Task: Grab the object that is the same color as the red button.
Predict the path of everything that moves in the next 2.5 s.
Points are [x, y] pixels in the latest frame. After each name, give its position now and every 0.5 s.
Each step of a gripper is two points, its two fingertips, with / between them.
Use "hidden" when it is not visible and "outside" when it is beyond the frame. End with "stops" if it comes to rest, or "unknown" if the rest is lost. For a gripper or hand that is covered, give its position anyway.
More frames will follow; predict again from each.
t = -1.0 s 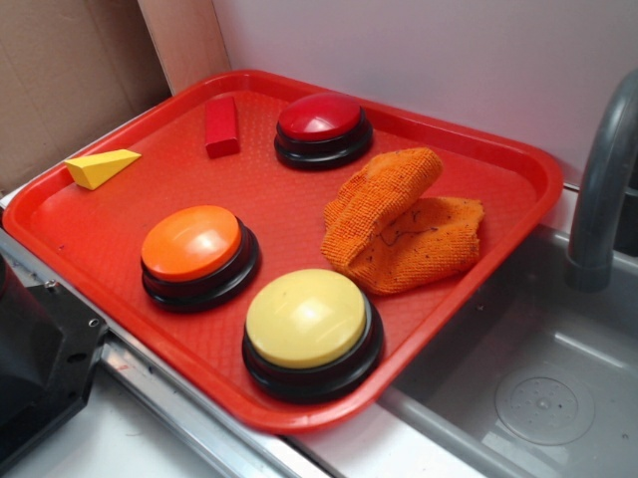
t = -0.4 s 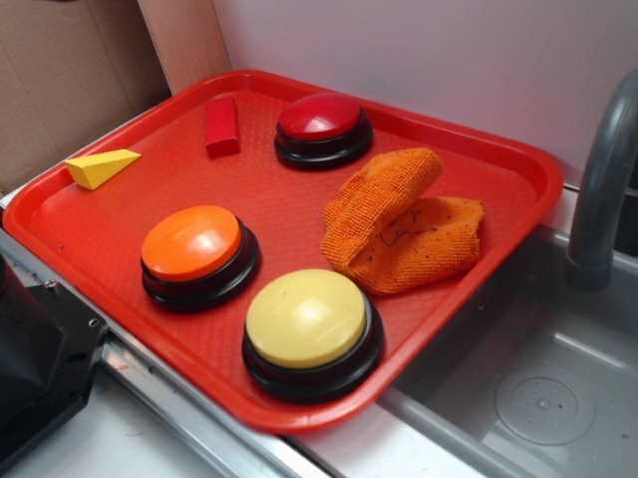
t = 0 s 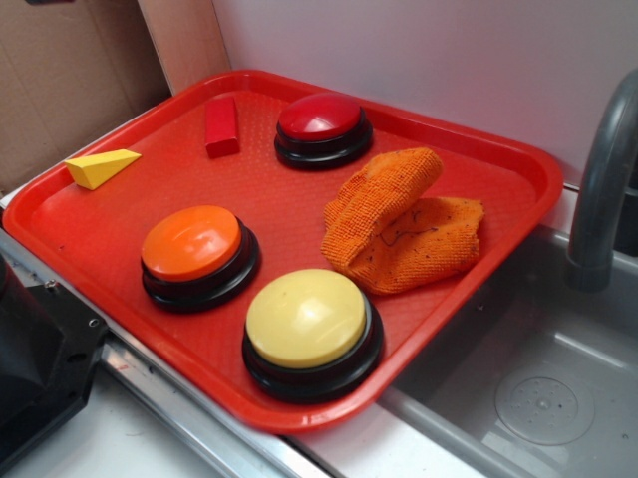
red block: [221, 126] [221, 126] [221, 126] [214, 124] [202, 119] [192, 116]
robot's right gripper: [74, 6]/outside [121, 66]/[196, 53] [162, 116]/[226, 109] [188, 139]/[248, 132] [199, 146]/[244, 142] [183, 116]/[221, 129]

